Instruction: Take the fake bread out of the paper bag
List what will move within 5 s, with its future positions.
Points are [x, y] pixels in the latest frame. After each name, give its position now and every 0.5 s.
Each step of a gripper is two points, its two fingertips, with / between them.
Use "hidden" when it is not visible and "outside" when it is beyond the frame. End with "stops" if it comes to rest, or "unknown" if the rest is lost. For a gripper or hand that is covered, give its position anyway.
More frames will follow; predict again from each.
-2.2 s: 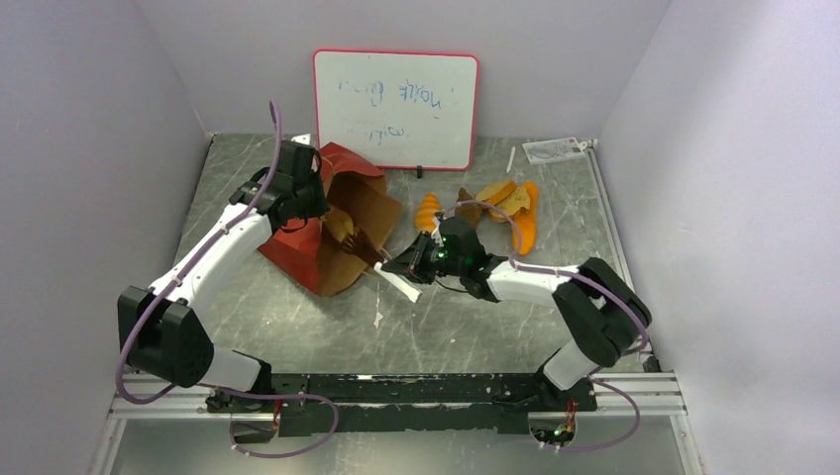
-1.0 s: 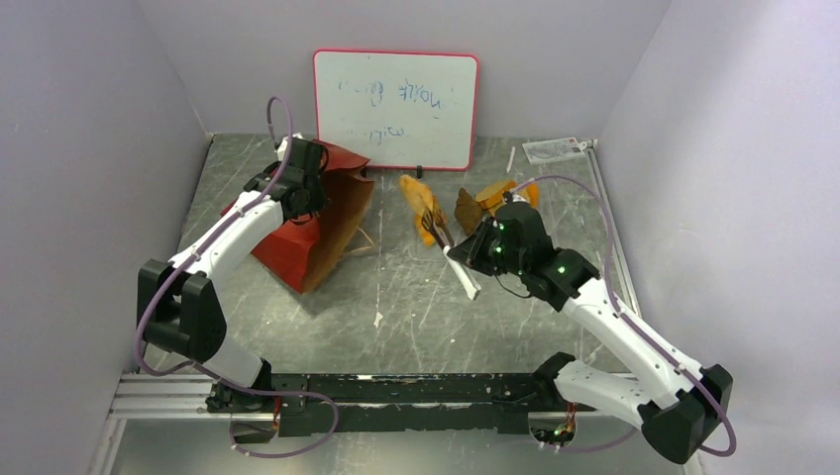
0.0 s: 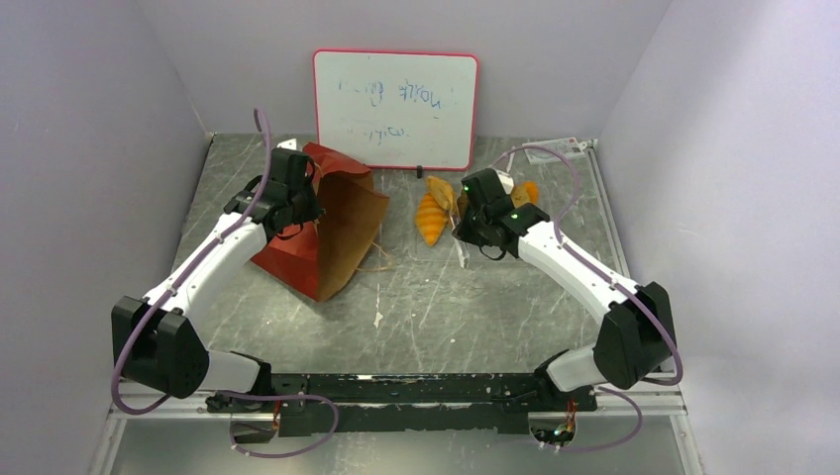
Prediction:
red paper bag: [322, 222] [322, 222] [322, 222] [322, 222] [323, 221] [325, 224] [326, 232] [332, 239] [336, 243] [333, 227] [326, 198]
metal tongs: [458, 230] [459, 229] [461, 229] [462, 230] [463, 233] [449, 243] [419, 264] [394, 282] [381, 288] [396, 271] [430, 241]
robot's left gripper: [317, 209]/[317, 209] [318, 208]/[318, 208] [318, 208]/[318, 208] [318, 208]/[319, 208] [318, 208]/[319, 208] [318, 208]/[318, 207] [322, 219]/[322, 219] [330, 228]/[330, 228] [328, 233]/[329, 233] [323, 222]/[323, 222] [312, 184]/[312, 184]
robot's right gripper: [459, 234]/[462, 235] [456, 231]/[464, 234] [458, 227]/[468, 231] [460, 229]/[471, 234] [466, 231]/[477, 236] [451, 244]/[459, 247] [420, 267]/[426, 267] [391, 285]/[397, 285] [378, 289]/[384, 289] [386, 272]/[392, 271] [436, 236]/[443, 237]

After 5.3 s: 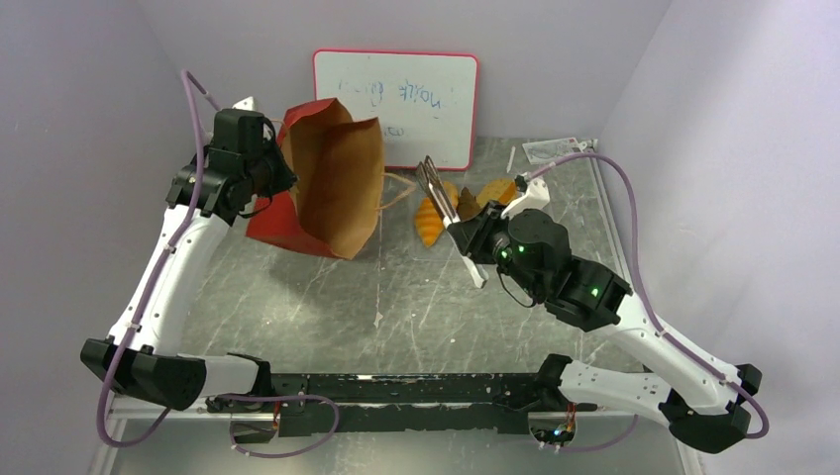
red paper bag: [322, 180] [319, 159] [324, 178] [329, 196] [331, 210] [328, 218] [327, 228] [327, 236] stops
metal tongs: [451, 222] [445, 223] [427, 230] [408, 237] [394, 245] [387, 254] [387, 259] stops
robot's left gripper: [295, 176]/[296, 176] [287, 165]/[287, 165] [296, 188]/[296, 187] [308, 199]/[308, 198] [308, 208]/[308, 207] [303, 220]/[303, 220] [302, 227]/[303, 225] [302, 233]/[304, 219] [292, 231]/[299, 201] [276, 244]/[289, 210] [247, 234]/[264, 197]
robot's right gripper: [452, 226]/[460, 227] [444, 226]/[452, 227] [415, 231]/[423, 231] [394, 239]/[402, 239] [385, 247]/[392, 246] [384, 256]/[391, 256] [382, 262]/[395, 262] [387, 266]/[403, 265] [387, 265]/[404, 264] stops

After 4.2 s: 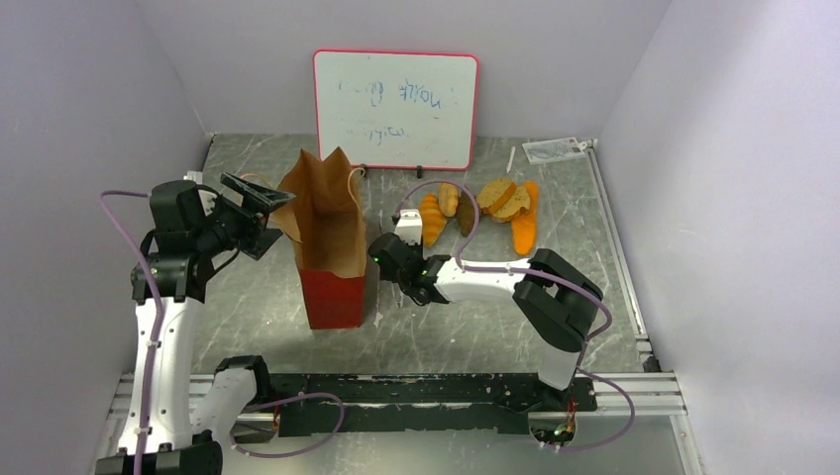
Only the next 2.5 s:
robot's left gripper: [283, 229]/[293, 196] [272, 248]/[286, 213] [216, 223]/[235, 186] [144, 218]/[173, 176] [136, 236]/[162, 197] [161, 275]/[187, 241]
robot's right gripper: [387, 263]/[404, 262] [382, 262]/[400, 261] [383, 257]/[401, 256] [412, 189]/[440, 192] [552, 177]/[575, 191] [567, 200]/[594, 223]

